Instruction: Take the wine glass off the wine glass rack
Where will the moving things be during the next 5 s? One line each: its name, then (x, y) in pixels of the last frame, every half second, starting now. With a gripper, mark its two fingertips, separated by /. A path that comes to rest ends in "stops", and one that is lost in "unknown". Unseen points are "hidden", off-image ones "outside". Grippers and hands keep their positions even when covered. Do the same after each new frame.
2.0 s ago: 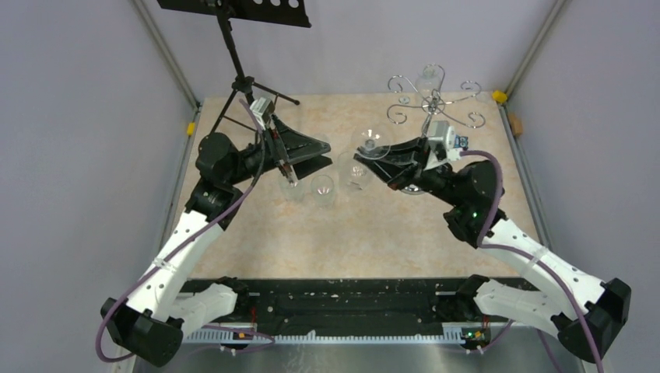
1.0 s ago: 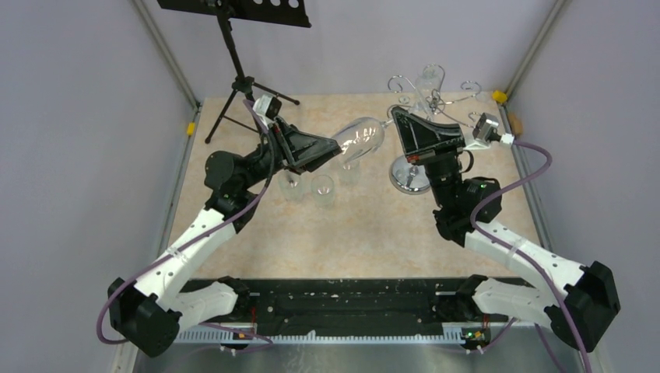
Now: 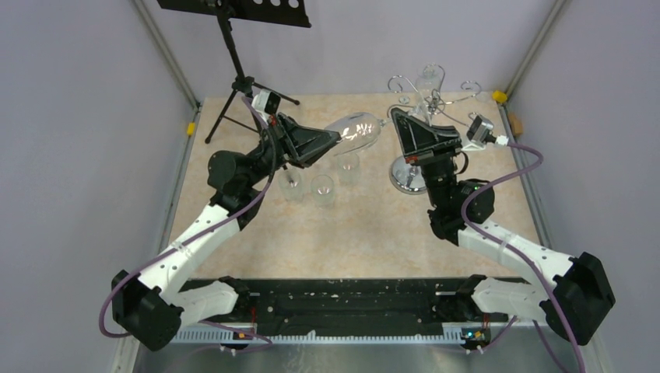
clear long-stemmed wine glass: (371, 127) (369, 123) (345, 142) (318, 166) (340, 184) (346, 188) (349, 189) (353, 188) stops
robot's left gripper: (339, 133)/(338, 133) (338, 128)/(338, 128) (307, 119)/(307, 119) (308, 158)/(308, 159) (345, 181)/(345, 181) (355, 188)/(355, 188) (358, 187)/(358, 187) (359, 185)/(365, 187) (349, 164)/(366, 170) (315, 151)/(343, 157) (307, 150)/(333, 158)
robot's right gripper: (395, 110)/(395, 110) (389, 126)/(390, 115) (400, 136)/(405, 126) (413, 129)/(426, 125) (434, 135)/(455, 135) (458, 140)/(480, 140) (460, 141)/(482, 141) (462, 141)/(484, 141) (456, 133)/(478, 135) (425, 66)/(451, 72) (437, 64)/(447, 71)

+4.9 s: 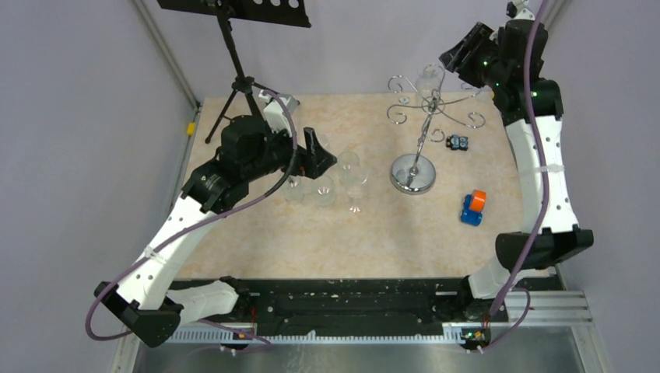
robot's right gripper: (440, 57)/(453, 64) (430, 71)/(439, 79) (428, 71)/(433, 77) (433, 72)/(434, 72) (434, 72)/(434, 72) (434, 71)/(436, 74) (436, 71)/(437, 72) (433, 70)/(434, 73) (434, 70)/(434, 70) (436, 66)/(436, 66) (441, 66)/(441, 66)

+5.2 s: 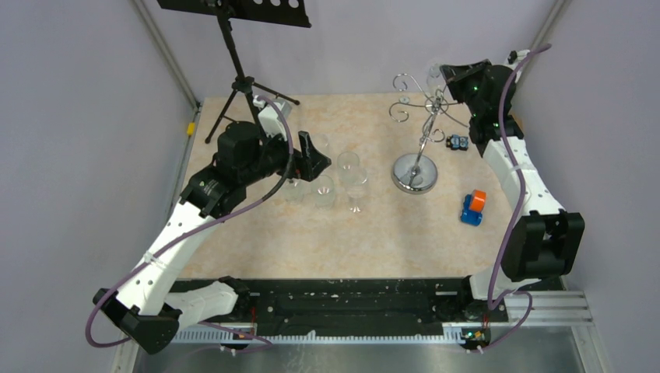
clear short-stemmed wine glass: (436, 79) (445, 79) (451, 78) (454, 78) (451, 79) (440, 80) (435, 72) (434, 57) (433, 42) (433, 45) (424, 63)
robot's left gripper: (303, 152)/(330, 159) (303, 153)/(330, 160) (303, 153)/(330, 159) (303, 153)/(330, 159) (303, 153)/(330, 159) (303, 153)/(329, 159) (303, 153)/(329, 159) (303, 153)/(329, 159) (303, 152)/(330, 157) (305, 146)/(331, 149) (335, 133)/(348, 132)
robot's right gripper: (444, 67)/(444, 67) (453, 67)/(453, 67) (461, 67)/(461, 67) (468, 66)/(468, 66) (460, 72)/(460, 72) (449, 69)/(449, 69) (443, 64)/(443, 64) (443, 50)/(443, 50) (444, 30)/(444, 30) (452, 18)/(452, 18) (442, 55)/(442, 55)

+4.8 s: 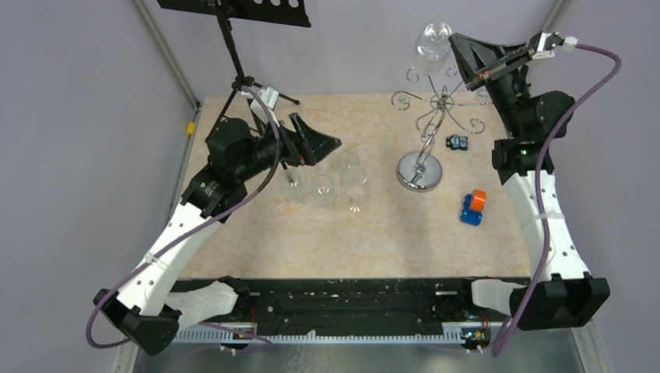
clear short-stemmed wine glass: (433, 46) (403, 100) (389, 119) (380, 125) (373, 128) (364, 143) (336, 176) (300, 191) (258, 189) (261, 194) (262, 193)
robot's left gripper: (320, 139)/(340, 140) (359, 122)/(355, 115) (374, 122)/(356, 117) (365, 129)/(350, 126) (356, 134)/(353, 134) (359, 143)/(358, 143) (351, 181)/(353, 181) (312, 189)/(315, 190) (262, 189)/(265, 188) (265, 191)/(268, 190) (265, 184)/(267, 183)
robot's right gripper: (451, 37)/(451, 37) (425, 96)/(425, 96) (414, 109)/(414, 109) (418, 111)/(418, 111) (412, 117)/(412, 117) (431, 118)/(421, 124) (447, 133)/(455, 139) (458, 141)/(470, 147) (469, 146)/(484, 151) (493, 150)/(509, 156) (491, 150)/(508, 156)

